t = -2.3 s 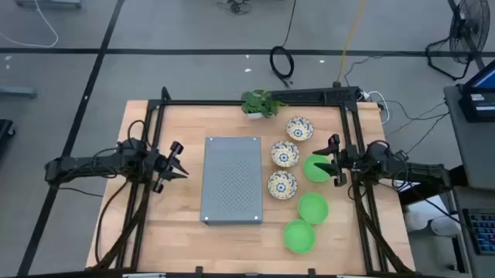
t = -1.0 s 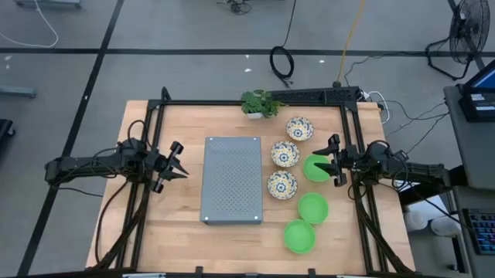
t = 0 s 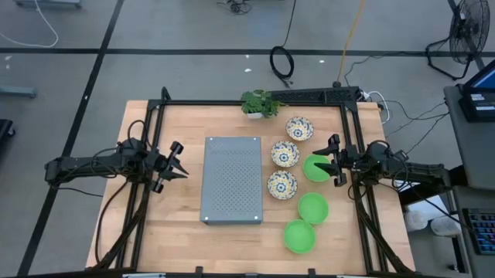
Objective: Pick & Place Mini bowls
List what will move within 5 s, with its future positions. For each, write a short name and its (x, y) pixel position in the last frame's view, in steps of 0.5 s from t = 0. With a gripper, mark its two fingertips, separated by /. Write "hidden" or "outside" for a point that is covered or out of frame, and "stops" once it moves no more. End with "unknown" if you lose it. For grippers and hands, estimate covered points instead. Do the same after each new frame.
robot's right gripper: (312, 165)/(311, 156) (312, 165)/(311, 156) (312, 165)/(311, 156) (312, 166)/(311, 156) (313, 165)/(311, 156) (313, 160)/(312, 152) (313, 151)/(312, 147) (318, 149)/(324, 144) (328, 165)/(335, 160) (327, 168)/(335, 164) (328, 167)/(333, 164)

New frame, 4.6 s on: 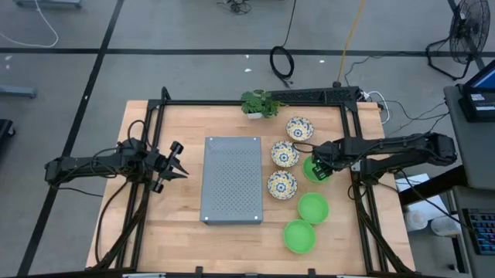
green plastic bowl: (317, 168) (318, 169) (317, 170) (304, 158) (292, 146) (280, 138) (275, 122) (269, 112) (271, 103) (274, 98) (265, 101)
robot's left gripper: (189, 175)/(187, 178) (189, 175)/(187, 178) (189, 175)/(187, 178) (189, 175)/(187, 178) (189, 175)/(187, 177) (189, 173)/(188, 176) (191, 169)/(190, 172) (218, 134)/(219, 144) (256, 110)/(262, 125) (258, 97)/(265, 107) (252, 94)/(253, 95)
robot's right gripper: (327, 168)/(335, 164) (329, 167)/(333, 165) (330, 166)/(330, 166) (323, 157)/(323, 157) (302, 135)/(302, 135) (291, 131)/(291, 131) (290, 115)/(290, 115) (283, 108)/(283, 108) (290, 99)/(290, 99) (290, 100)/(290, 100) (282, 109)/(283, 109)

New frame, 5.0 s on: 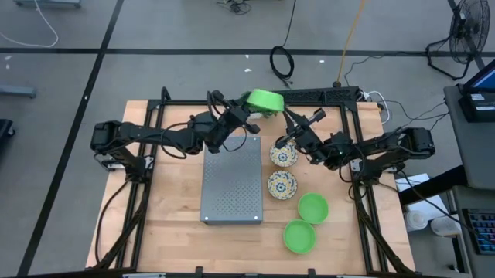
green plastic bowl: (265, 101) (236, 111) (220, 154) (215, 185) (213, 196) (214, 198) (216, 199) stops
robot's left gripper: (252, 94)/(253, 95) (209, 88)/(209, 88) (213, 128)/(213, 128) (208, 169)/(208, 169) (212, 185)/(212, 185) (213, 183)/(213, 186) (212, 170)/(212, 180) (210, 152)/(208, 164) (205, 145)/(204, 156) stops
robot's right gripper: (282, 109)/(283, 109) (278, 120)/(288, 111) (283, 118)/(294, 108) (282, 118)/(293, 109) (282, 119)/(293, 109) (282, 119)/(293, 109) (282, 119)/(293, 110) (287, 128)/(298, 119) (298, 150)/(311, 140) (267, 196)/(269, 183) (314, 192)/(320, 184)

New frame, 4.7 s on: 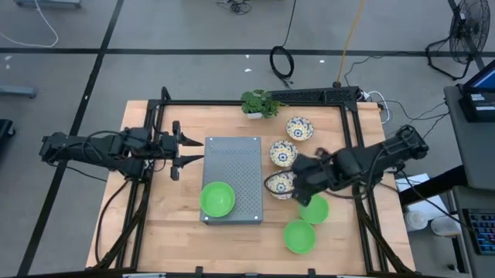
green plastic bowl: (313, 208) (313, 208) (313, 208) (313, 208) (313, 208) (313, 208) (313, 208) (314, 208) (316, 207) (316, 203) (303, 186)
robot's right gripper: (298, 183)/(303, 174) (318, 194)/(324, 187) (319, 201)/(325, 196) (322, 200)/(327, 194) (320, 202)/(326, 197) (320, 200)/(326, 195) (321, 201)/(327, 195) (323, 201)/(327, 198) (327, 198)/(328, 198) (324, 194)/(324, 194) (315, 181)/(315, 181)

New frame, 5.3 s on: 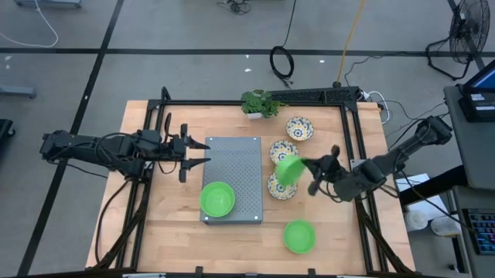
green plastic bowl: (289, 170) (283, 127) (281, 118) (280, 117) (278, 116) (271, 113) (253, 121) (220, 159) (218, 181) (215, 184) (202, 160)
robot's left gripper: (211, 148)/(211, 159) (229, 145)/(229, 157) (253, 121)/(258, 131) (265, 123)/(270, 133) (259, 108)/(265, 117) (258, 107)/(258, 107) (241, 104)/(241, 104) (209, 162)/(209, 162) (210, 182)/(210, 182) (213, 171)/(213, 171) (191, 133)/(191, 133)
robot's right gripper: (302, 157)/(302, 157) (299, 118)/(299, 118) (296, 112)/(296, 112) (297, 111)/(297, 111) (295, 116)/(295, 116) (289, 117)/(292, 115) (296, 114)/(308, 108) (300, 119)/(310, 112) stops

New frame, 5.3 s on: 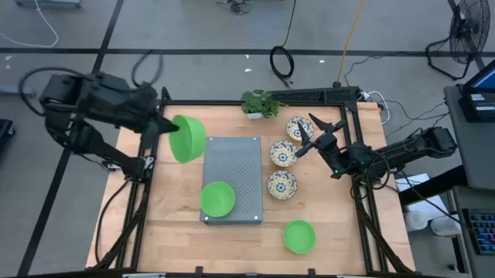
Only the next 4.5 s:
green plastic bowl: (187, 138) (199, 157) (210, 175) (216, 188) (213, 192) (213, 193) (213, 194) (213, 195) (216, 197) (216, 200)
robot's left gripper: (182, 128)/(182, 128) (207, 150)/(207, 150) (218, 160)/(218, 160) (215, 173)/(215, 173) (210, 175)/(210, 175) (208, 180)/(208, 180) (209, 177)/(209, 177) (209, 178)/(209, 178) (210, 185)/(210, 185) (211, 184)/(211, 184)

